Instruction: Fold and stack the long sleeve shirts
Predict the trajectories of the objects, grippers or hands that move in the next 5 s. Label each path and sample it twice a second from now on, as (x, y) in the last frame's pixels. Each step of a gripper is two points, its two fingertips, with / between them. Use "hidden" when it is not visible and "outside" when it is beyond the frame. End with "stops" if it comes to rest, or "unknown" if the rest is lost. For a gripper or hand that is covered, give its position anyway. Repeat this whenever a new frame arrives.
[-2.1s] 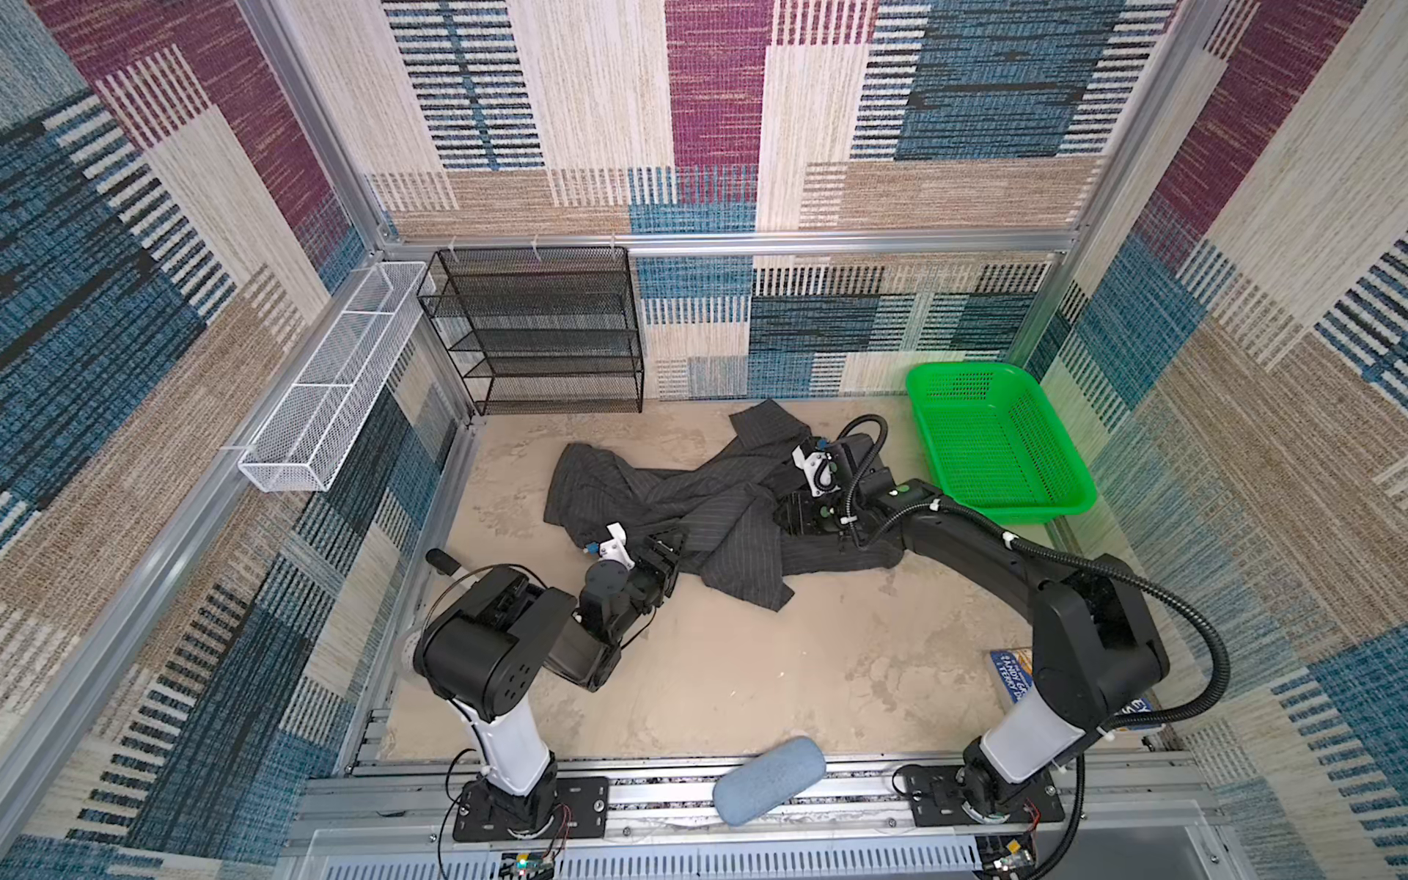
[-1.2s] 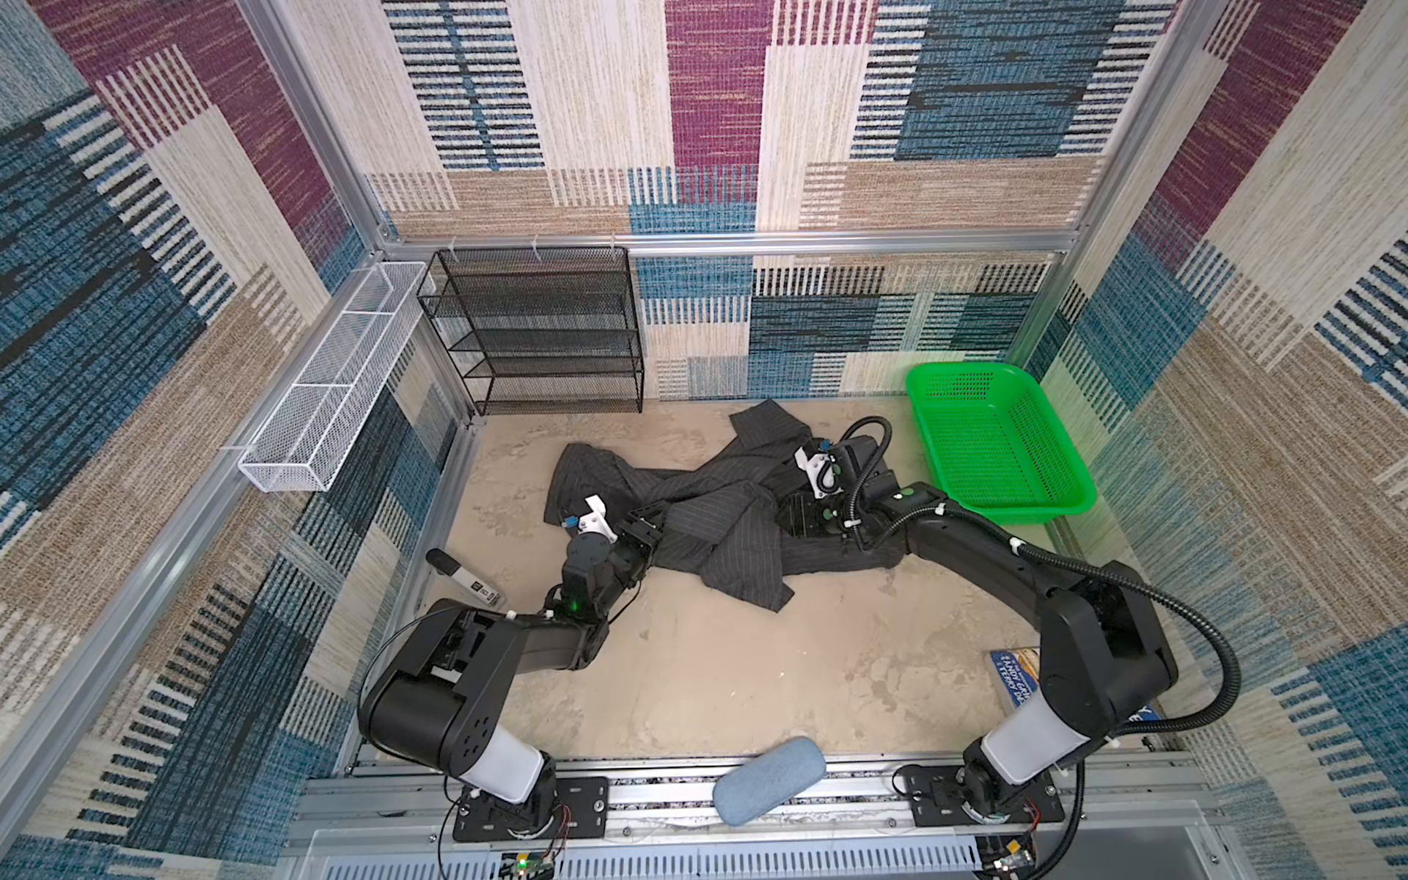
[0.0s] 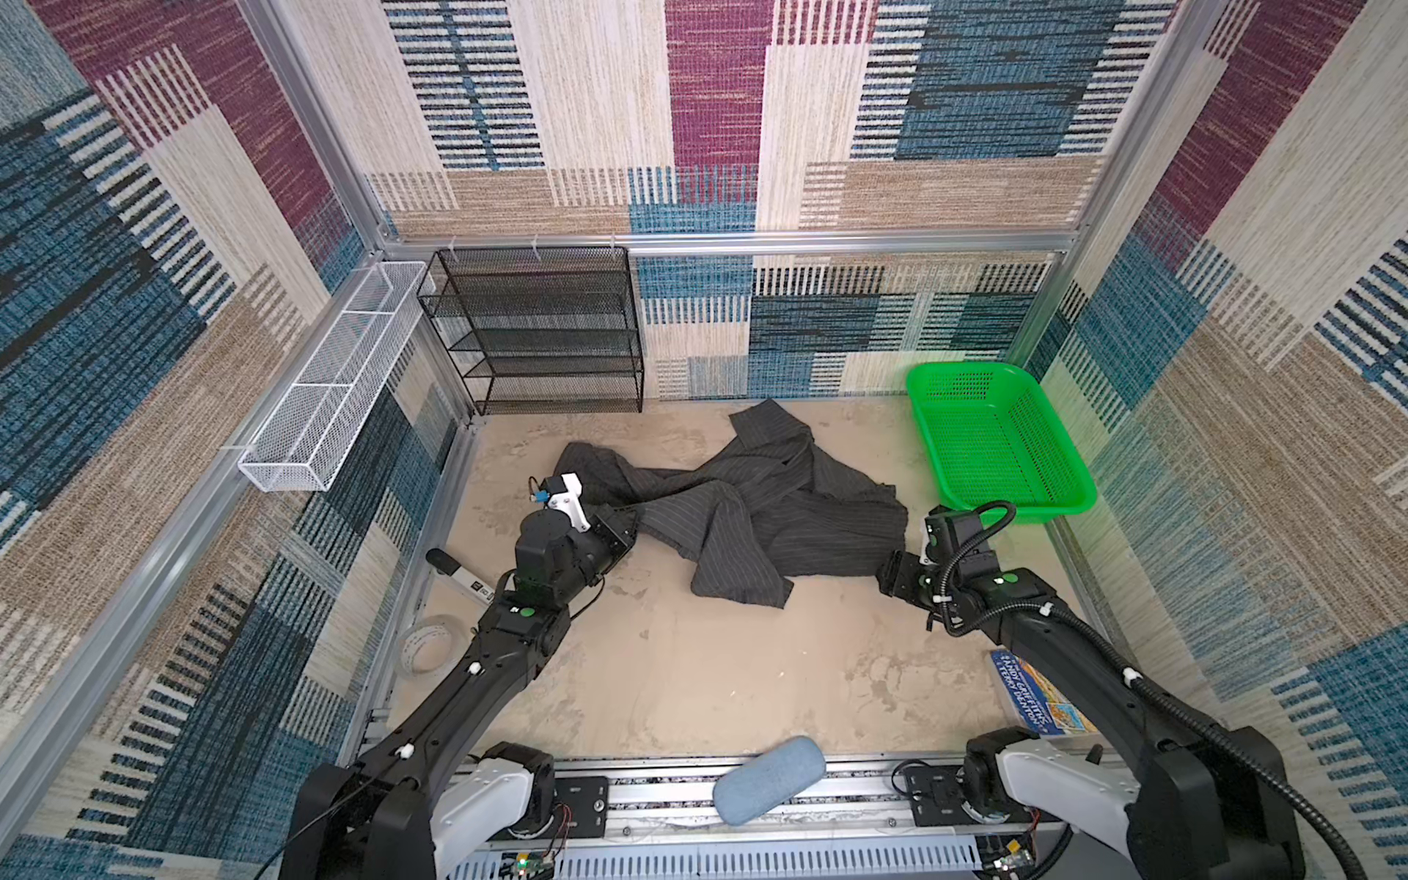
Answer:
dark grey pinstriped long sleeve shirt: (741, 506) (744, 510) (741, 508) (711, 495) (713, 520) (713, 526) (713, 532) (713, 534) (712, 534) (706, 530) (678, 462)
robot's left gripper: (639, 508)/(640, 508) (627, 517)/(627, 517) (617, 514)/(617, 514) (575, 489)/(575, 489) (578, 534)/(578, 534) (581, 556)/(581, 556) (583, 564)/(583, 564) (584, 565)/(584, 565) (584, 566)/(584, 566) (582, 564)/(582, 564) (552, 402)/(552, 402)
robot's right gripper: (878, 573)/(912, 587) (866, 571)/(895, 583) (870, 567)/(876, 570) (887, 520)/(890, 521) (888, 579)/(893, 581) (886, 560)/(894, 563) (877, 586)/(907, 603) (861, 587)/(885, 601) (862, 593)/(864, 594) (872, 573)/(873, 574) (858, 391)/(860, 391)

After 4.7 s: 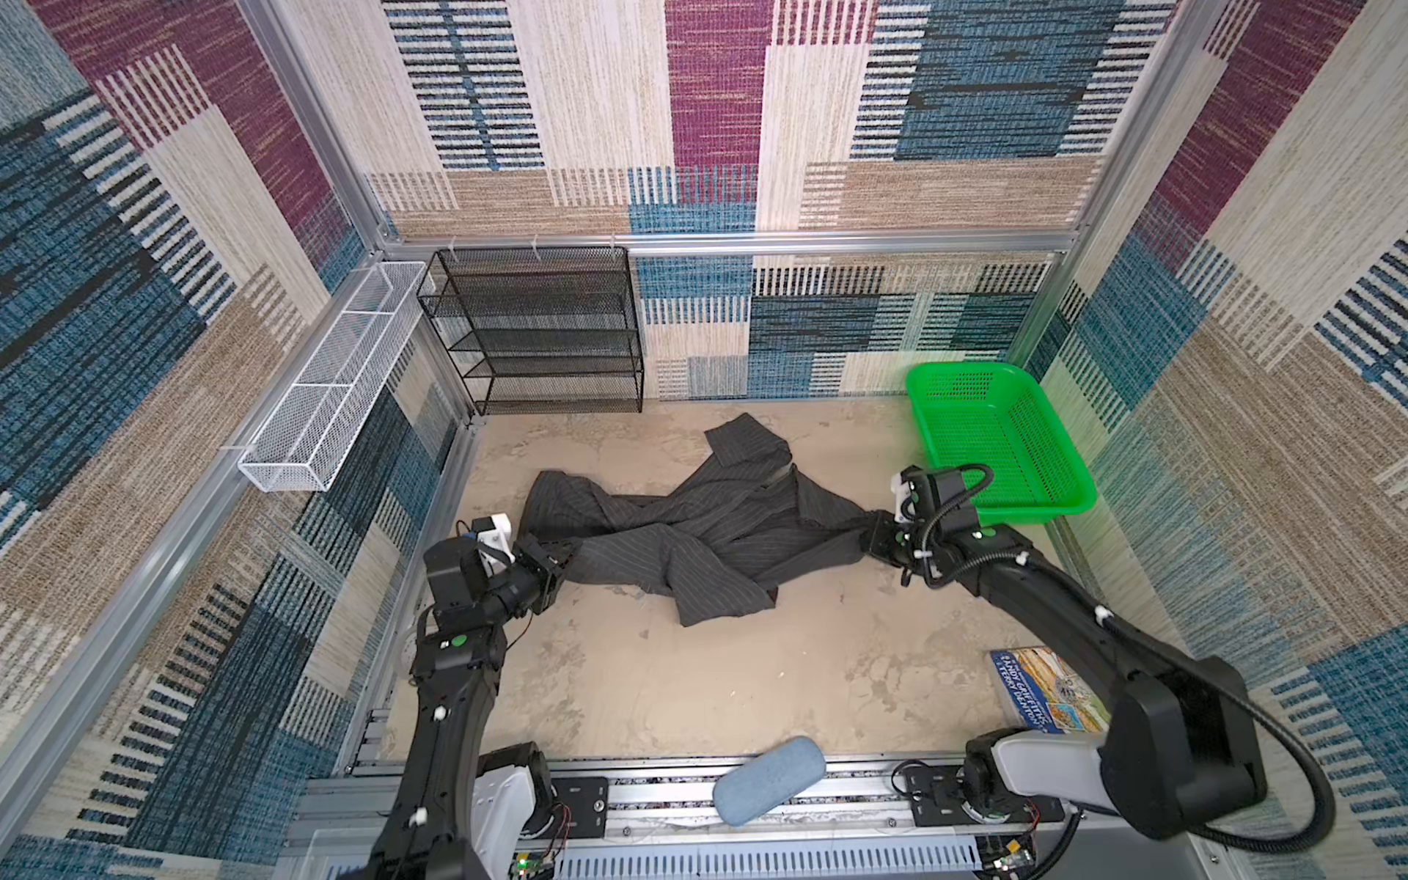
dark grey pinstriped long sleeve shirt: (704, 528) (660, 418) (699, 494) (715, 527) stops
robot's left gripper: (578, 540)/(578, 540) (533, 321)/(533, 321) (577, 531)/(577, 531) (578, 560)/(578, 560) (573, 527)/(573, 527) (585, 521)/(585, 521) (576, 512)/(590, 487) (556, 552)/(578, 524) (597, 578)/(600, 574) (606, 577)/(607, 577) (609, 579)/(609, 579)
robot's right gripper: (861, 537)/(862, 538) (867, 330)/(868, 330) (870, 562)/(872, 563) (874, 570)/(876, 570) (874, 552)/(877, 553) (865, 547)/(867, 548) (856, 522)/(882, 532) (829, 513)/(862, 521) (734, 581)/(769, 584) (707, 513)/(709, 513) (725, 423)/(725, 423)

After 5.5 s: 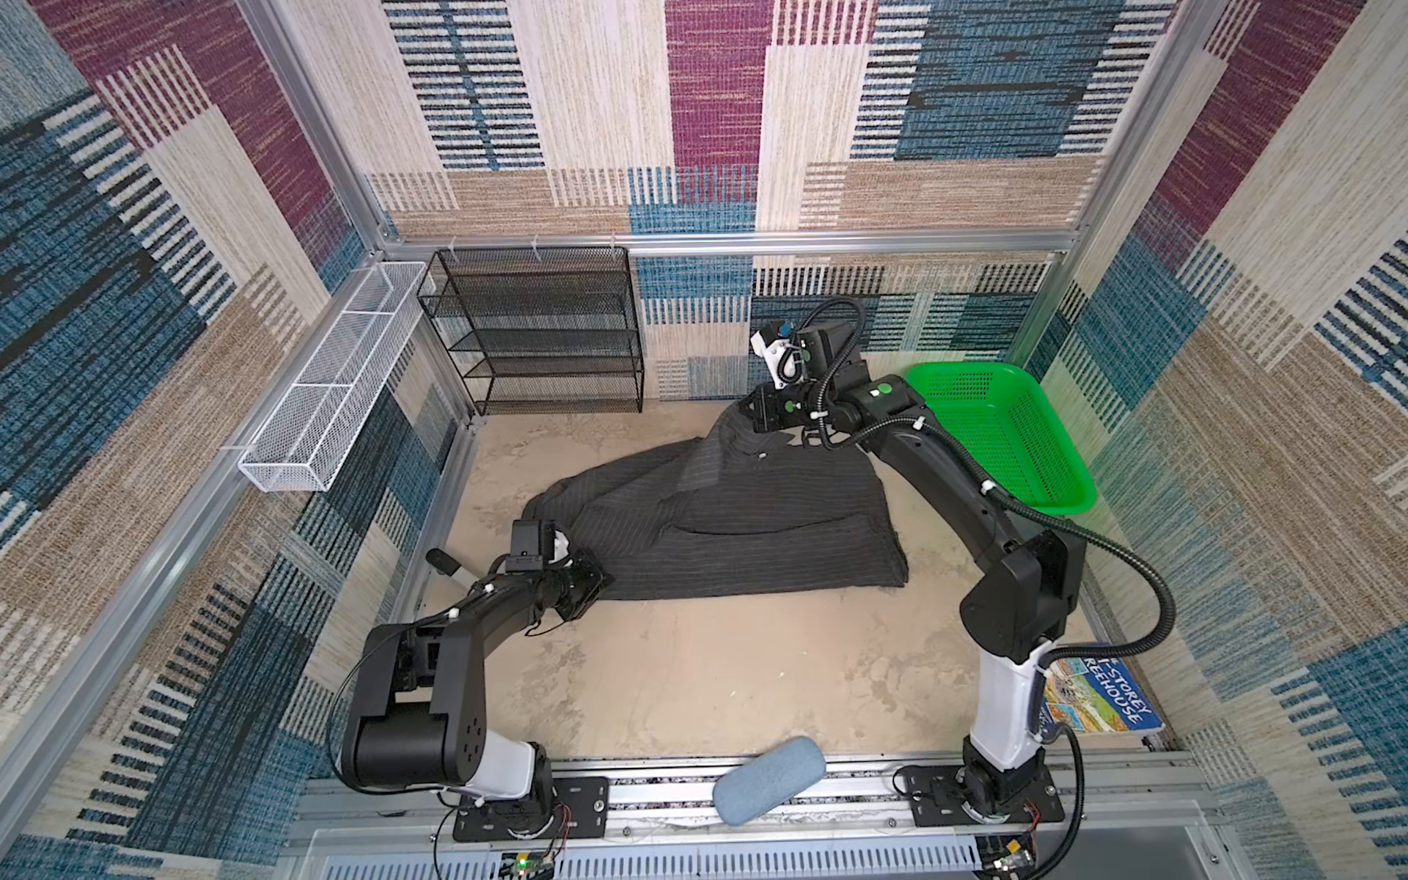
robot's left gripper: (613, 580)/(613, 580) (612, 568)/(612, 568) (608, 567)/(608, 567) (606, 567)/(606, 567) (604, 567)/(604, 567) (601, 569)/(601, 569) (601, 574)/(601, 574) (601, 576)/(601, 576) (590, 561)/(590, 561) (612, 553)/(612, 553) (610, 561)/(610, 561)
robot's right gripper: (740, 408)/(740, 407) (792, 491)/(792, 491) (825, 508)/(826, 508) (824, 509)/(853, 504) (840, 541)/(871, 542) (830, 547)/(859, 548) (847, 534)/(850, 534) (867, 535)/(869, 535) (852, 540)/(881, 544) (791, 526)/(819, 529) (815, 554)/(841, 559)

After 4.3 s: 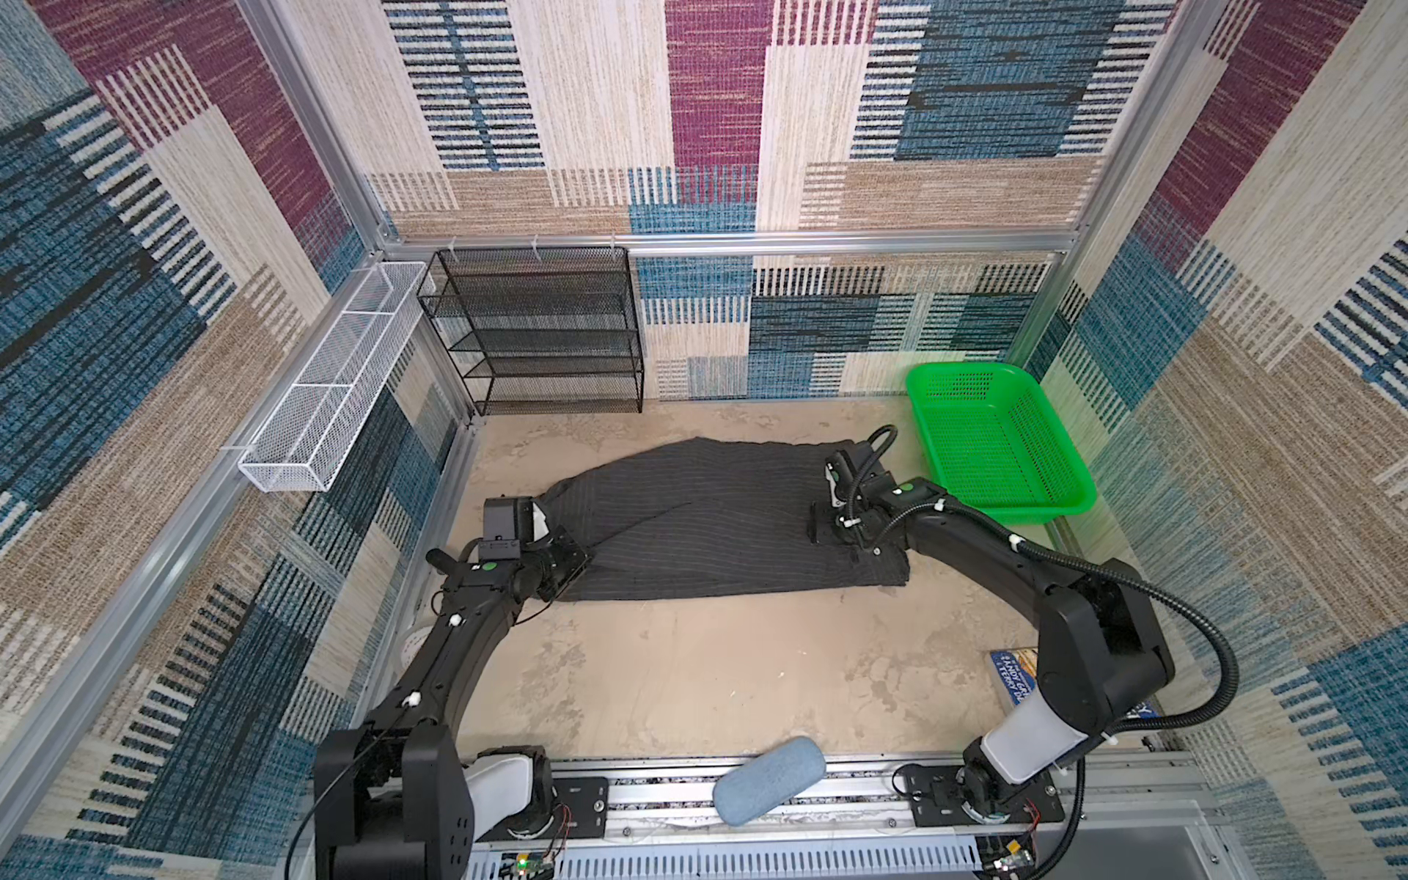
robot's left gripper: (595, 552)/(595, 552) (613, 561)/(613, 561) (595, 563)/(595, 563) (589, 531)/(589, 531) (611, 542)/(611, 542) (603, 584)/(603, 584) (573, 538)/(578, 533) (570, 478)/(582, 469) (583, 480)/(598, 470) (590, 476)/(605, 466) (606, 475)/(624, 466)
robot's right gripper: (809, 530)/(839, 532) (792, 542)/(819, 545) (850, 550)/(876, 559) (847, 511)/(872, 518) (825, 539)/(847, 544) (837, 575)/(859, 581) (850, 514)/(877, 522) (857, 447)/(881, 452) (848, 444)/(870, 447) (843, 450)/(865, 452) (850, 451)/(857, 452)

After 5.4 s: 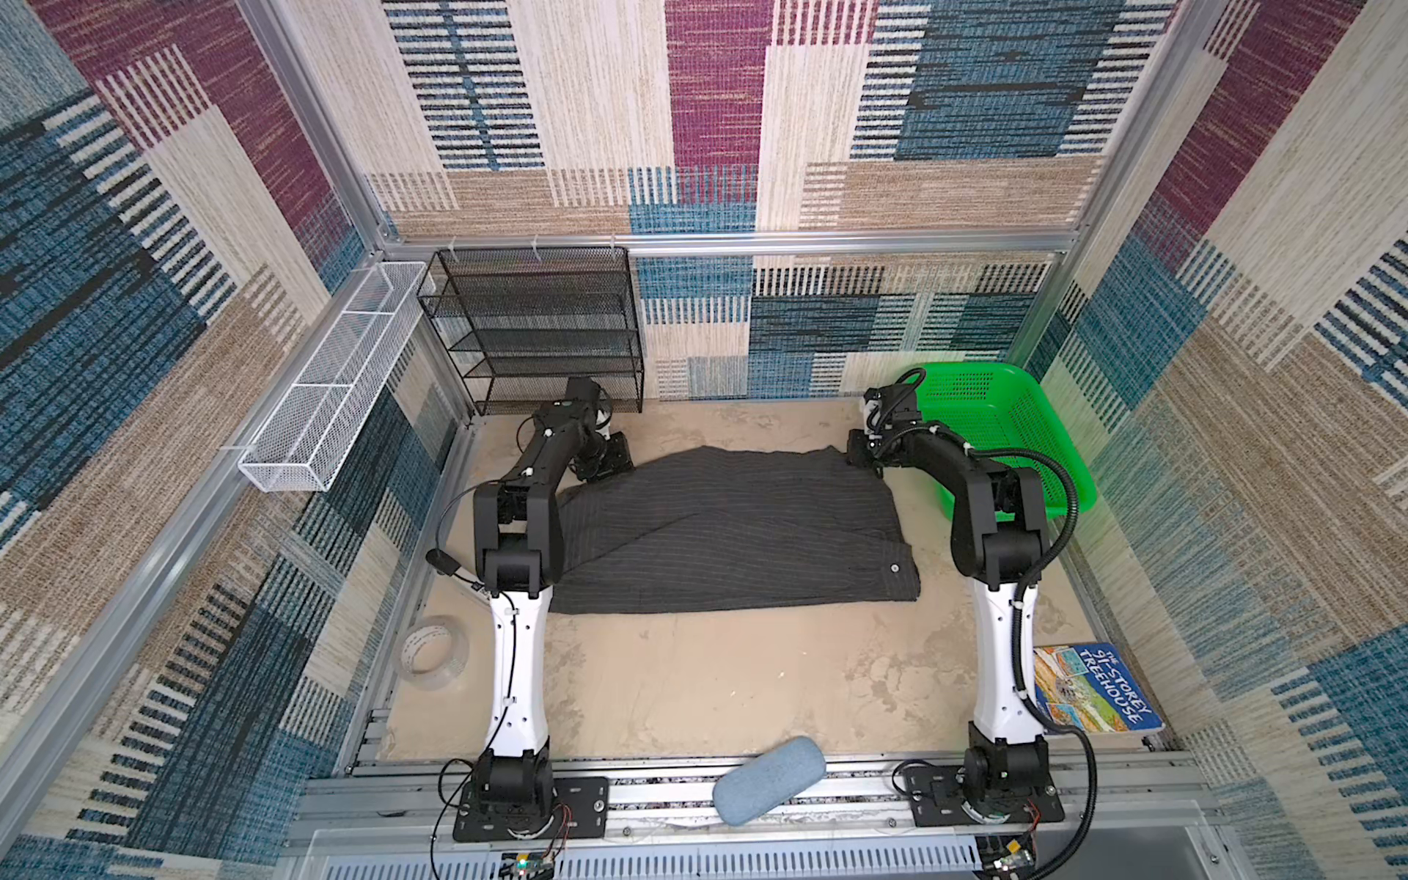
dark grey pinstriped long sleeve shirt: (719, 535) (719, 535) (719, 535) (719, 535) (719, 535) (718, 533) (717, 538) (722, 557) stops
robot's left gripper: (614, 476)/(634, 468) (623, 472)/(623, 472) (609, 462)/(609, 462) (613, 458)/(638, 451) (636, 466)/(655, 464) (643, 464)/(643, 464) (631, 481)/(631, 481) (634, 552)/(634, 552) (630, 573)/(642, 569) (605, 564)/(626, 556) (565, 540)/(591, 525)
robot's right gripper: (851, 453)/(852, 453) (850, 448)/(851, 448) (856, 439)/(857, 439) (857, 461)/(857, 461) (852, 461)/(853, 461) (852, 463)/(853, 463) (860, 468)/(860, 468) (877, 533)/(878, 533) (893, 543)/(903, 545) (891, 520)/(910, 525) (866, 548)/(889, 554)

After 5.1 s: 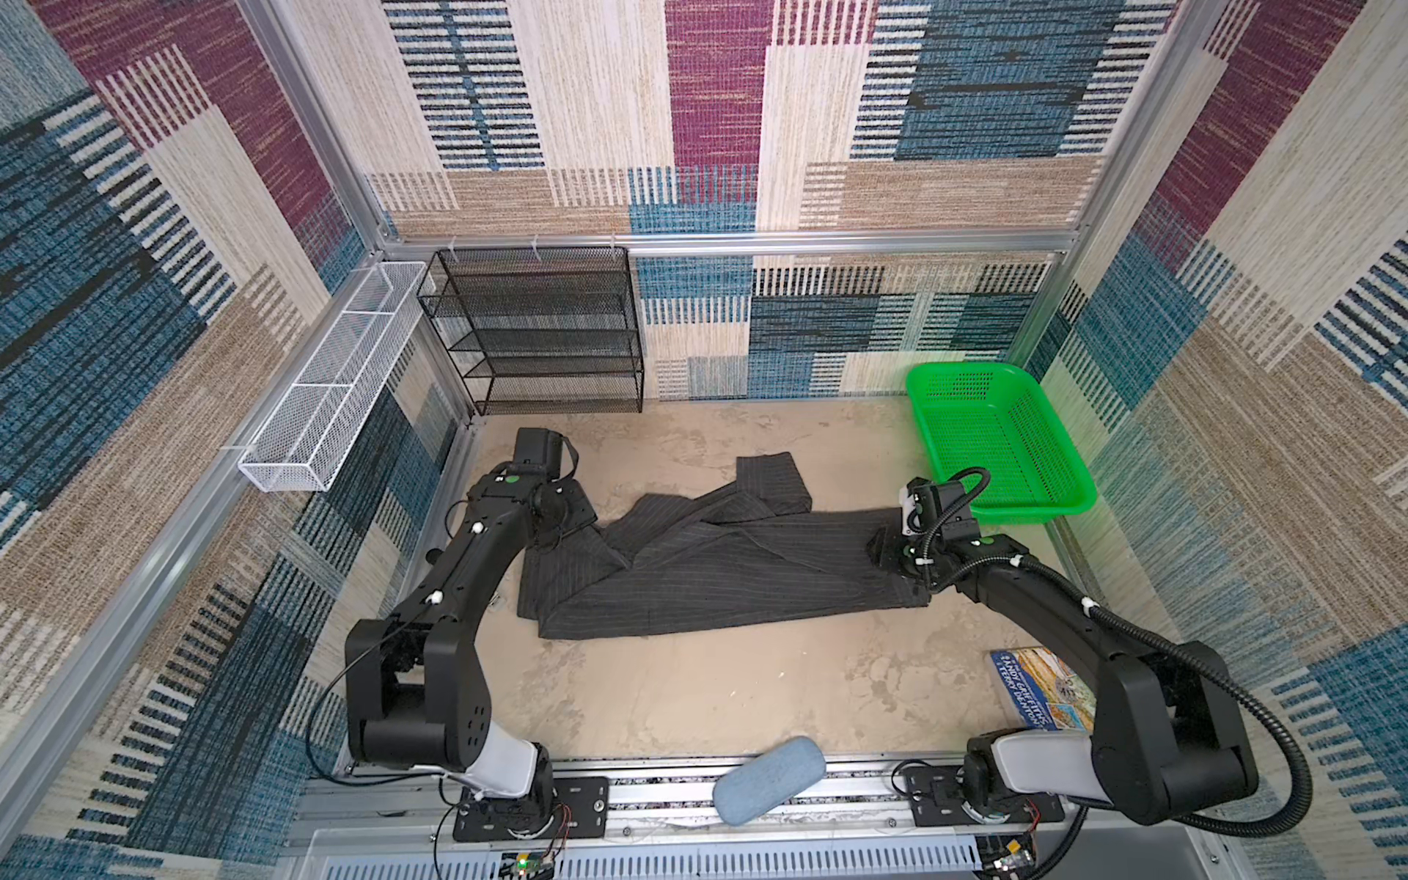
robot's left gripper: (562, 529)/(587, 514) (574, 515)/(590, 502) (590, 522)/(590, 522) (587, 518)/(587, 518) (586, 517)/(586, 517) (568, 517)/(568, 517) (593, 507)/(606, 494) (607, 519)/(622, 508) (618, 525)/(621, 523) (600, 519)/(600, 519) (558, 544)/(558, 544)
robot's right gripper: (867, 548)/(891, 555) (871, 550)/(896, 557) (873, 551)/(899, 560) (869, 564)/(889, 572) (879, 555)/(880, 556) (910, 532)/(911, 532) (905, 543)/(906, 544) (903, 546)/(904, 546) (902, 548)/(903, 548) (902, 546)/(903, 547) (909, 534)/(910, 534)

